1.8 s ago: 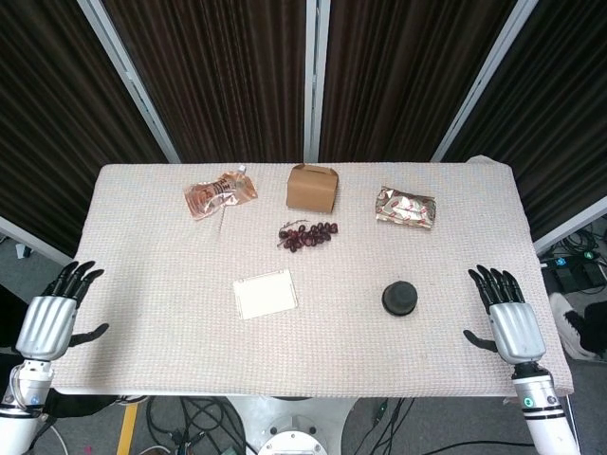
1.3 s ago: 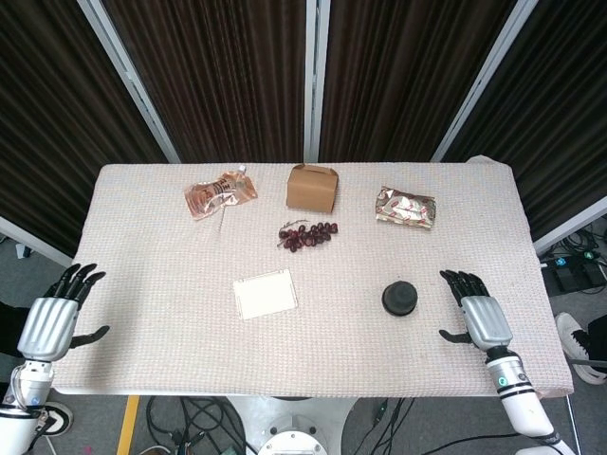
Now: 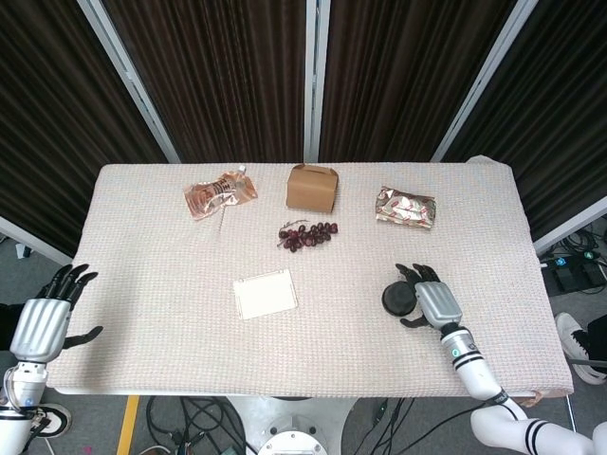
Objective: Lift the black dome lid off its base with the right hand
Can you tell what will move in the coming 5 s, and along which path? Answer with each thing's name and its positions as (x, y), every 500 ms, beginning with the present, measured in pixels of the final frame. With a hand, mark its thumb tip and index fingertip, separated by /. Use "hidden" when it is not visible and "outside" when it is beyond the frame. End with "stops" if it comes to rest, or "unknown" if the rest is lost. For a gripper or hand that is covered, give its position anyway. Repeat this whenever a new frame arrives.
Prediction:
black dome lid: (400, 298) (400, 298) (400, 296) (405, 277) (403, 277) (400, 283) (406, 259) (396, 264) (379, 274) (378, 277) (428, 262)
black round base with dice: (399, 299) (399, 299) (399, 297) (403, 278) (402, 278) (399, 284) (404, 259) (395, 264) (378, 274) (377, 277) (427, 262)
right robot hand: (400, 319)/(396, 264) (396, 318)/(393, 264) (396, 315)/(393, 261) (400, 297)/(397, 254) (401, 297)/(395, 258) (401, 302)/(390, 264) (402, 282)/(403, 234) (394, 286)/(389, 242) (379, 294)/(368, 255) (378, 297)/(368, 258) (423, 282)/(420, 242)

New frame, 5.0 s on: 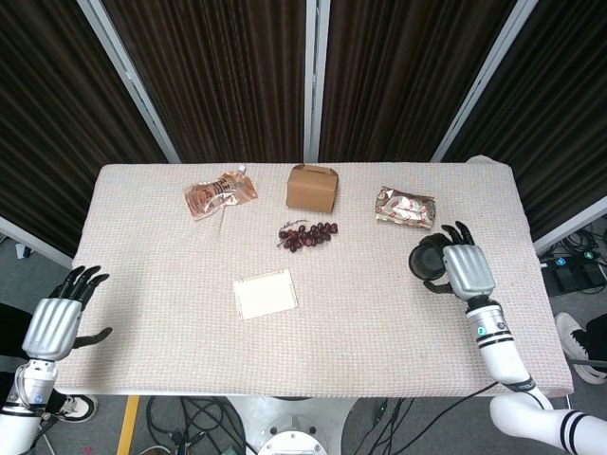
black dome lid: (428, 262) (434, 265) (410, 278) (400, 291) (413, 295) (413, 298) (413, 299) (413, 299) (416, 292) (447, 287) (456, 291)
black round base with dice: (427, 262) (433, 265) (409, 278) (399, 291) (412, 295) stops
right robot hand: (423, 282)/(420, 242) (430, 286)/(426, 245) (408, 298)/(401, 259) (398, 310)/(391, 273) (410, 313)/(404, 277) (410, 318)/(403, 269) (414, 316)/(407, 264) (412, 316)/(407, 275) (413, 311)/(409, 273) (443, 303)/(445, 267) (454, 308)/(458, 256)

